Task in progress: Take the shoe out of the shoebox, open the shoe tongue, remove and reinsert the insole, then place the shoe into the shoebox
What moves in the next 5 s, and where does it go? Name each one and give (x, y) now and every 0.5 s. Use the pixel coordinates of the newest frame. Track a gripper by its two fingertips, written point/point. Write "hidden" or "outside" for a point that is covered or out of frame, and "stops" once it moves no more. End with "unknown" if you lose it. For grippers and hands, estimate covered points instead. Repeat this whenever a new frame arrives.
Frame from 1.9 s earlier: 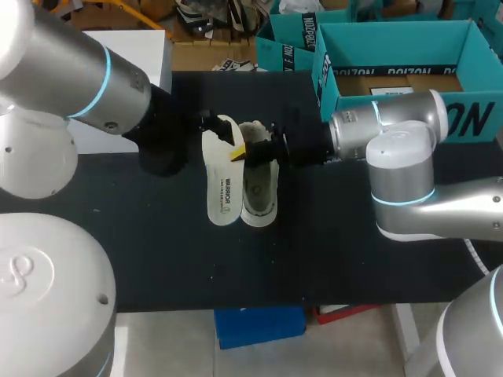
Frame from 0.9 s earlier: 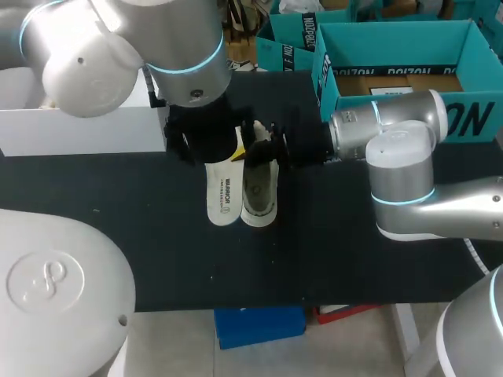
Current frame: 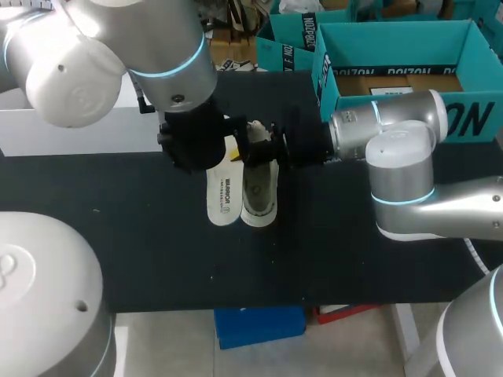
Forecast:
robot's left gripper: (243, 159)/(197, 170) (240, 147)/(195, 156) (239, 121)/(197, 130) (243, 104)/(203, 112) (244, 101)/(204, 110) (239, 113)/(197, 123) (235, 132)/(192, 142) (237, 153)/(191, 164) (232, 151)/(189, 169) (214, 137)/(181, 164) (184, 139)/(165, 173)

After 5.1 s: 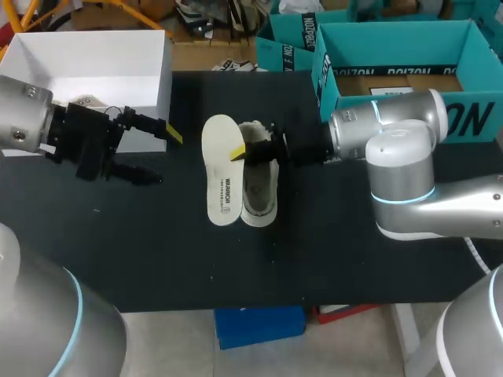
white insole: (223, 169) (223, 169) (223, 169) (223, 169) (223, 169) (223, 169) (223, 169) (217, 174) (195, 202) (175, 229) (168, 247)
robot's left gripper: (181, 142)/(164, 177) (175, 140)/(166, 175) (174, 152)/(173, 184) (188, 155)/(190, 185) (206, 152)/(210, 180) (213, 148)/(216, 169) (219, 158)/(220, 162) (213, 165)/(213, 166) (192, 192)/(192, 194) (176, 218)/(176, 220) (171, 236)/(170, 237)
robot's right gripper: (229, 158)/(229, 159) (229, 158)/(229, 159) (229, 158)/(229, 159) (229, 158)/(229, 159) (229, 158)/(229, 159) (229, 158)/(229, 159) (229, 158)/(229, 159) (231, 152)/(238, 166) (249, 162)/(264, 191) (267, 174)/(284, 204) (276, 184)/(295, 214)

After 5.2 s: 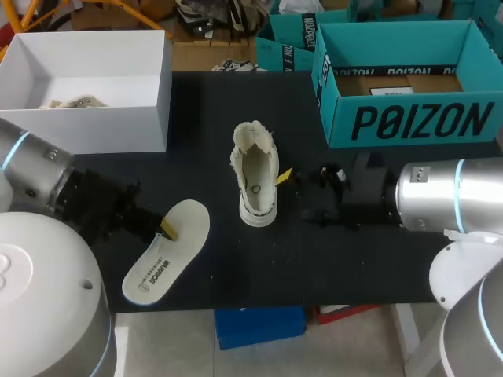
white insole: (168, 251) (191, 247) (217, 233) (235, 217) (244, 203) (252, 191) (256, 189) (252, 195) (254, 189) (256, 184) (258, 180)
robot's left gripper: (175, 237)/(174, 238) (198, 232)/(197, 233) (225, 221)/(224, 223) (238, 207)/(237, 208) (247, 192)/(246, 193) (252, 182)/(251, 183) (258, 177)/(253, 182) (265, 173)/(242, 196) (257, 190)/(245, 201) (252, 193)/(251, 194) (253, 185)/(252, 186)

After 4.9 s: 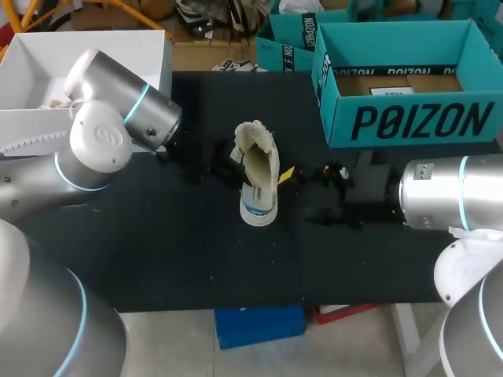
robot's left gripper: (252, 185)/(252, 186) (254, 181)/(253, 182) (262, 175)/(251, 186) (260, 186)/(246, 201) (254, 194)/(253, 196) (255, 189)/(254, 191) (257, 186)/(255, 187) (261, 172)/(246, 185) (248, 184)/(245, 186) (250, 193)/(250, 193) (260, 200)/(259, 201)

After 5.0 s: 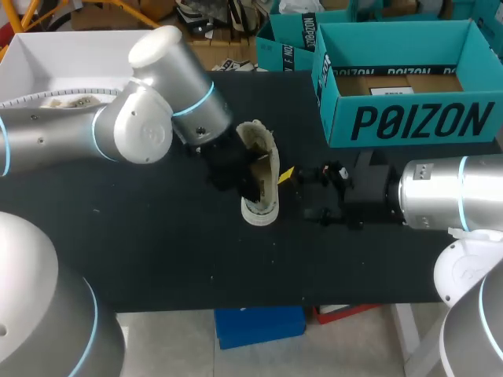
robot's left gripper: (260, 200)/(259, 201) (262, 198)/(261, 199) (258, 183)/(250, 186) (242, 172)/(225, 179) (219, 162)/(215, 164) (211, 157)/(199, 164) (211, 147)/(211, 148) (234, 127)/(234, 127) (252, 144)/(252, 144) (237, 138)/(237, 138) (249, 136)/(249, 136)

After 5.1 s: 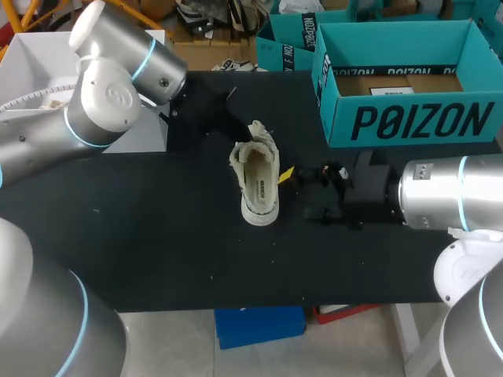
white insole: (259, 174) (259, 174) (259, 174) (259, 174) (259, 174) (259, 174) (259, 174) (259, 174) (258, 174) (256, 169) (254, 159)
white canvas shoe: (257, 172) (257, 172) (257, 172) (257, 172) (257, 172) (257, 172) (257, 172) (257, 172) (257, 172) (255, 167) (253, 156)
robot's left gripper: (253, 140)/(253, 140) (251, 158)/(251, 158) (249, 156)/(248, 156) (223, 141)/(212, 147) (226, 150)/(211, 156) (239, 159)/(224, 163) (241, 166)/(227, 170) (245, 173)/(231, 175) (239, 174)/(237, 174) (243, 167)/(242, 167) (235, 138)/(234, 138)

